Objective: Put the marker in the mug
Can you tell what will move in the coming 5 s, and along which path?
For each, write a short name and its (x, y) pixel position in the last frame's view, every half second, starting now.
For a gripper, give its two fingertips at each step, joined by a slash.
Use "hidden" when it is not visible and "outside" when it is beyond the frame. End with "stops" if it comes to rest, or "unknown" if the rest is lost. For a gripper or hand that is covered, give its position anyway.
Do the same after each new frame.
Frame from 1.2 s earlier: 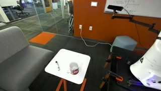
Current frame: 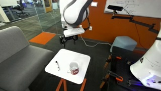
white marker with black cap: (58, 66) (58, 66) (58, 66) (58, 66) (58, 66) (57, 64) (57, 57) (59, 53) (64, 52) (68, 53) (70, 57)
gripper: (74, 44)/(65, 46) (65, 55)/(56, 58) (61, 60)/(53, 63) (59, 63)/(55, 64) (58, 64)/(56, 65) (57, 63)/(56, 64) (57, 55)/(56, 56) (58, 51)/(57, 52) (65, 50)/(63, 51) (68, 50)/(68, 51) (69, 55)/(69, 56)

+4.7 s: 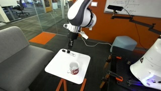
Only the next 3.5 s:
white marker with black cap: (69, 53) (70, 60) (73, 63) (73, 64) (72, 65) (73, 66) (73, 67) (73, 67)
gripper: (68, 52)/(68, 52) (70, 59)/(71, 60) (72, 64)/(74, 64) (72, 63)/(73, 63) (70, 64)/(72, 64) (72, 65)/(73, 66) (69, 63)/(74, 64) (68, 57)/(75, 59)

